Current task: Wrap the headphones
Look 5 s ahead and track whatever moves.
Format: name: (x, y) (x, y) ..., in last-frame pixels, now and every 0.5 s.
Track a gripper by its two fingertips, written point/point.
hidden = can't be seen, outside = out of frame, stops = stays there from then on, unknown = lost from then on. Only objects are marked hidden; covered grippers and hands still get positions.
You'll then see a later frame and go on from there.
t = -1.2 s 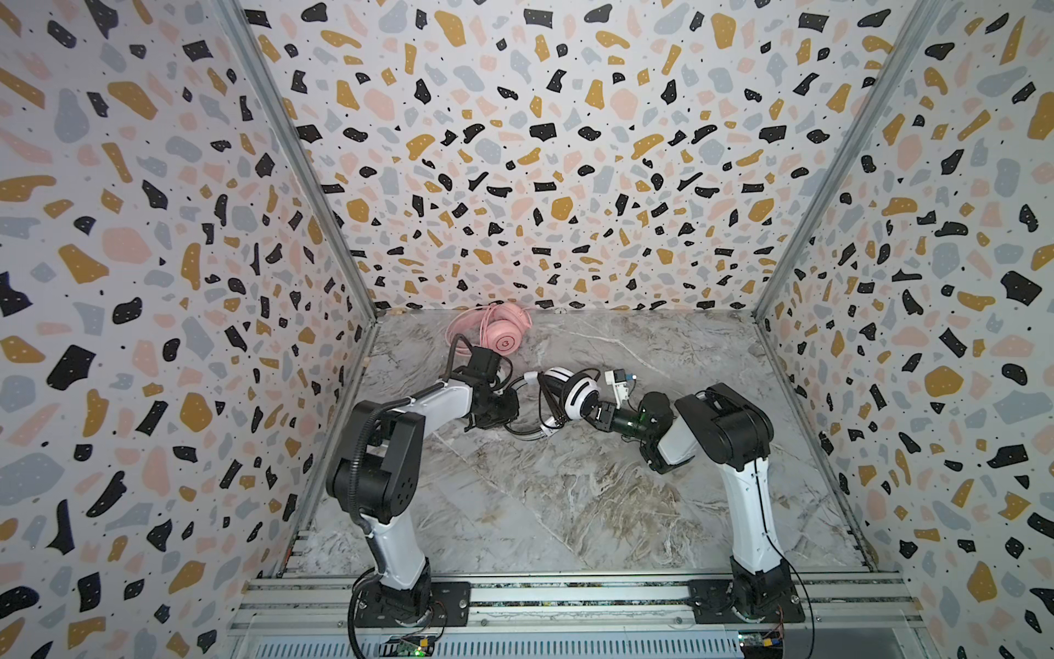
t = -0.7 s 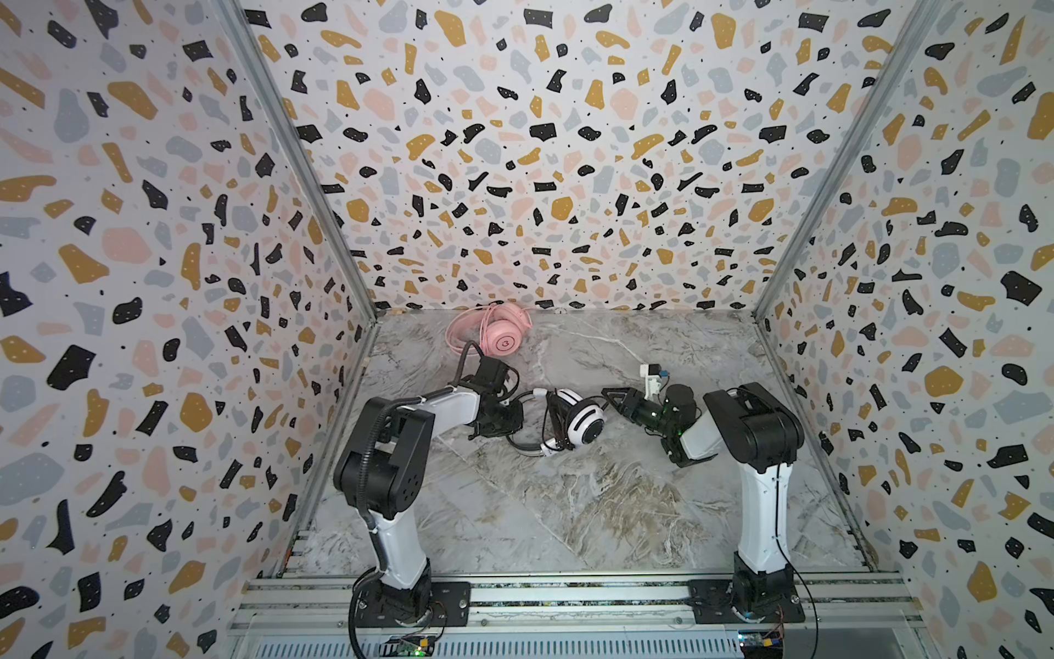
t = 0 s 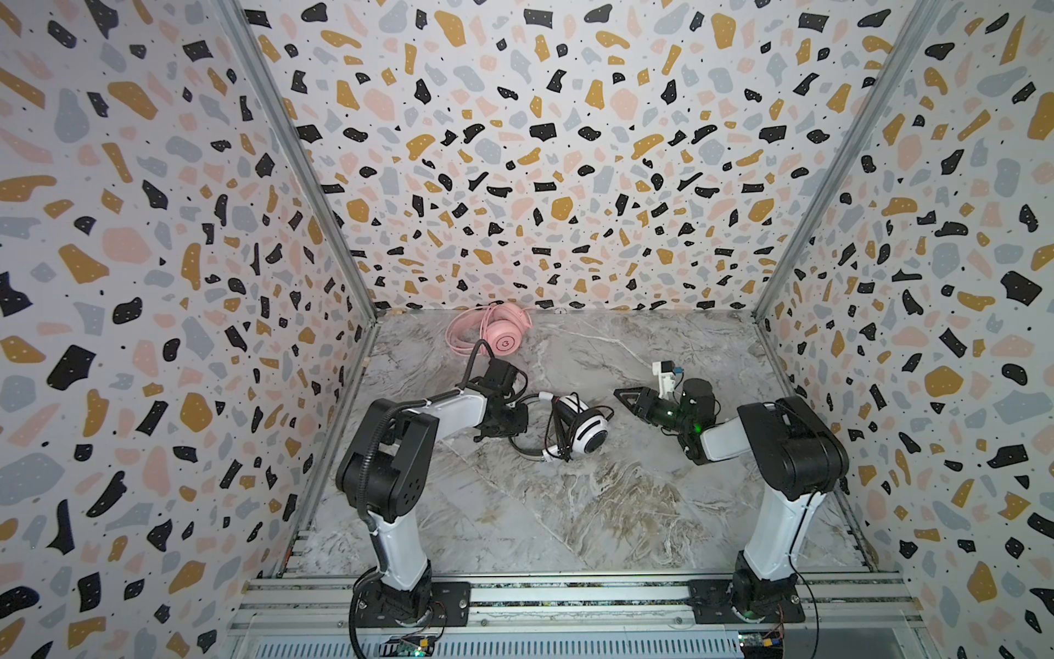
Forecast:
robot's left gripper: (519, 430)/(521, 430) (511, 430)/(514, 430) (509, 432)/(516, 432) (510, 433)/(516, 433) (510, 435)/(517, 435) (510, 437)/(517, 437) (512, 438)/(519, 437) (516, 432)/(523, 432) (495, 406)/(509, 404) (410, 396)/(444, 382) (369, 425)/(404, 404)
robot's right gripper: (615, 392)/(622, 398) (604, 391)/(613, 394) (588, 403)/(598, 403) (577, 405)/(584, 403) (574, 407)/(578, 406) (557, 407)/(557, 407) (537, 409)/(537, 409) (542, 393)/(546, 392) (553, 379)/(565, 375) (622, 374)/(639, 370) (711, 386)/(744, 396)

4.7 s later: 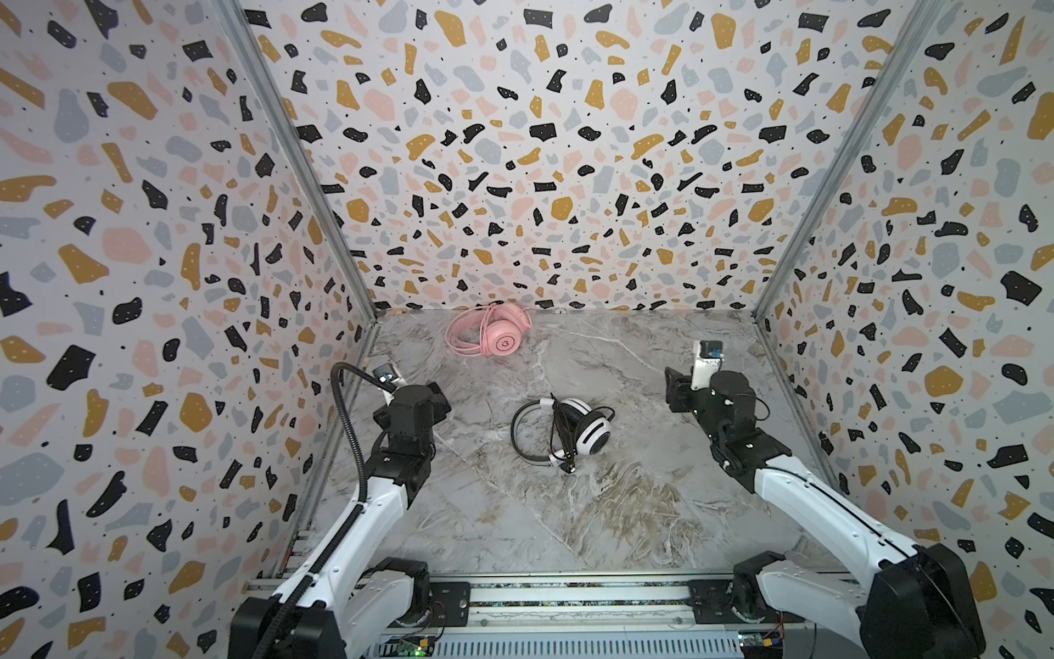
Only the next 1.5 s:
robot's left gripper: (393, 402)/(428, 384) (367, 432)/(403, 412) (372, 430)/(410, 414) (386, 412)/(429, 401)
robot's right gripper: (667, 370)/(691, 370) (711, 403)/(745, 412) (717, 407)/(752, 416) (697, 407)/(738, 410)

